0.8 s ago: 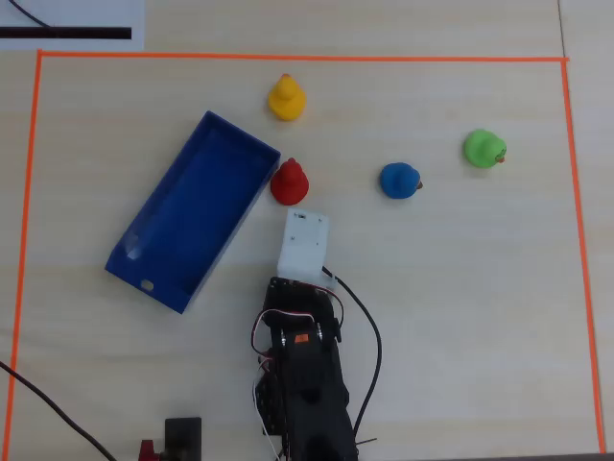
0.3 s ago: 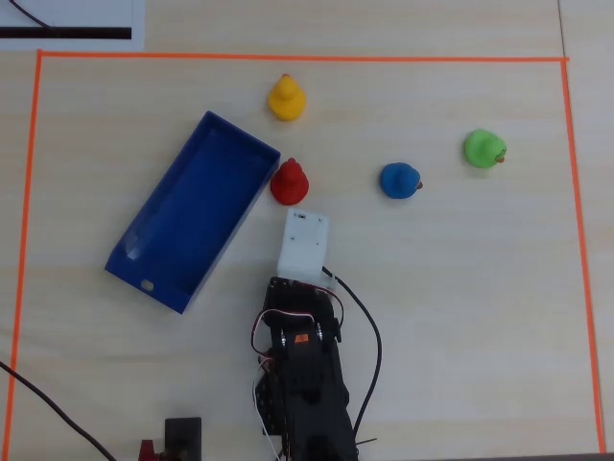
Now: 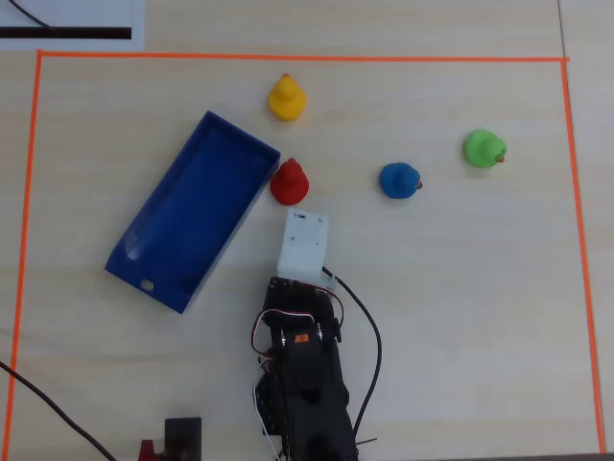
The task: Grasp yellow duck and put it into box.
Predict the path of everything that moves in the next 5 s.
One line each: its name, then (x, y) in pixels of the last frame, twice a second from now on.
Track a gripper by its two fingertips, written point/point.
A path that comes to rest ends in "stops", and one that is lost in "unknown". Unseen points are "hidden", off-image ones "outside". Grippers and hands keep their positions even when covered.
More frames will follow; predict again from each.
yellow rubber duck: (287, 99) (287, 99) (287, 99) (287, 99) (287, 99) (287, 99) (292, 95) (305, 84) (318, 73) (285, 119) (234, 191)
gripper: (292, 283)/(289, 283) (292, 283)/(289, 283) (296, 283)/(293, 282) (296, 283)/(296, 283) (301, 228)/(269, 216) (300, 83)/(257, 62) (324, 87)/(286, 69) (313, 102)/(277, 83) (303, 110)/(296, 105) (307, 107)/(298, 101) (238, 231)/(230, 228)

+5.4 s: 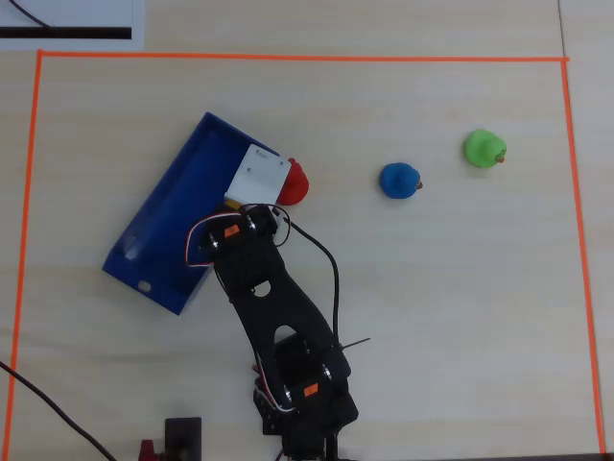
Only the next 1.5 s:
yellow rubber duck: (233, 211) (199, 207) (176, 211) (194, 200)
gripper: (235, 242)/(227, 239) (205, 231)/(198, 229) (185, 234)/(171, 230) (231, 210)/(207, 204)

